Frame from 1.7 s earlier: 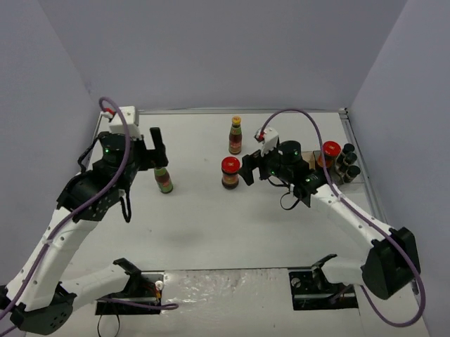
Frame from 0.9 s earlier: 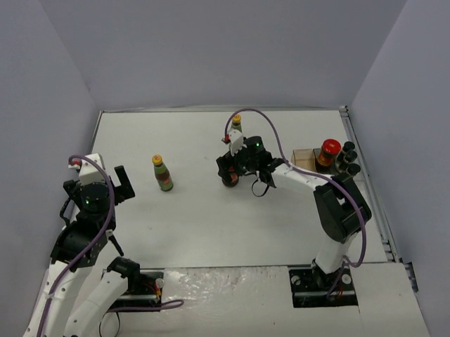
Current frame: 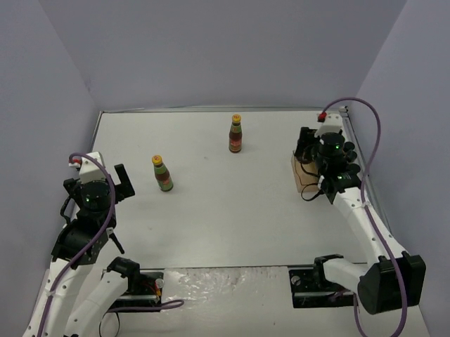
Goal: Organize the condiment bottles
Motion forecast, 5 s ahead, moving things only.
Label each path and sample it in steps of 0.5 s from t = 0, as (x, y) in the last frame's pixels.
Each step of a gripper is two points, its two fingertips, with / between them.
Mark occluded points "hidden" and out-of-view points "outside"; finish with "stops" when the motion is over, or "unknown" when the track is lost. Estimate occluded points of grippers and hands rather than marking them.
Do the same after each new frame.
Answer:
red-lidded sauce jar: (307, 150) (319, 159) (331, 168) (332, 169) (333, 170) hidden hidden (333, 170) stops
yellow-capped bottle with red label: (236, 135) (236, 135) (236, 135) (236, 135) (236, 135) (236, 135) (236, 135) (235, 136) (272, 137) (301, 142) (307, 150)
robot's right gripper: (300, 142)/(317, 143) (330, 154)/(345, 160) (326, 162)/(340, 168) (322, 162)/(343, 170) (299, 127)/(325, 128) (242, 125)/(260, 114) (225, 130)/(238, 119) (225, 125)/(229, 121) (252, 135)/(257, 132) (302, 126)/(309, 125) (302, 135)/(309, 135)

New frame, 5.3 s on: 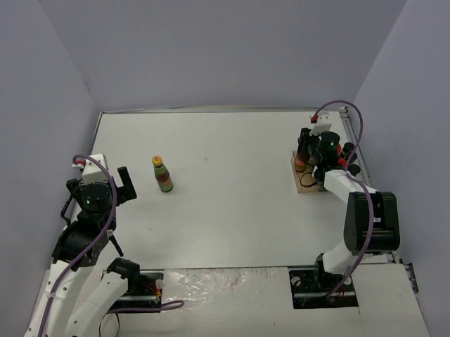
yellow-capped bottle with green label: (162, 175) (162, 175) (162, 175) (171, 173) (187, 171) (226, 170) (240, 170) (240, 170) (240, 170) (241, 170) (257, 176)
robot's left gripper: (97, 186)/(127, 179) (125, 181)/(153, 179) (147, 173)/(171, 169) (156, 166)/(168, 164) (184, 162)/(192, 161) (235, 159)/(242, 160) (231, 155)/(254, 161) (189, 130)/(217, 132) (118, 168)/(145, 162) (110, 180)/(138, 174) (111, 180)/(139, 174)
robot's right gripper: (299, 139)/(307, 138) (300, 129)/(325, 127) (296, 137)/(321, 134) (291, 146)/(314, 143) (290, 149)/(314, 146) (290, 155)/(313, 151) (288, 158)/(312, 154) (263, 162)/(285, 154) (230, 169)/(248, 156) (228, 162)/(237, 156) (244, 167)/(251, 163)

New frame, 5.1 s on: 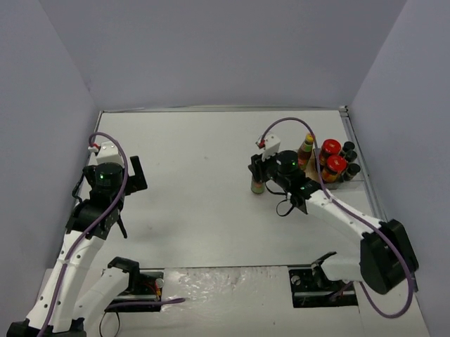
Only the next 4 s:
yellow-capped bottle with green label: (259, 176) (308, 162) (313, 165) (310, 169) stops
robot's left gripper: (111, 180)/(139, 174) (112, 180)/(139, 174) (112, 180)/(140, 174) (112, 180)/(140, 174) (112, 180)/(140, 174) (111, 180)/(139, 175) (111, 186)/(140, 182) stops
robot's right gripper: (251, 166)/(257, 162) (307, 146)/(316, 146) (310, 148)/(318, 148) (304, 156)/(316, 157) (311, 133)/(338, 135) (336, 143)/(366, 152) (340, 175)/(371, 183) (334, 182)/(363, 189) (334, 182)/(363, 189)

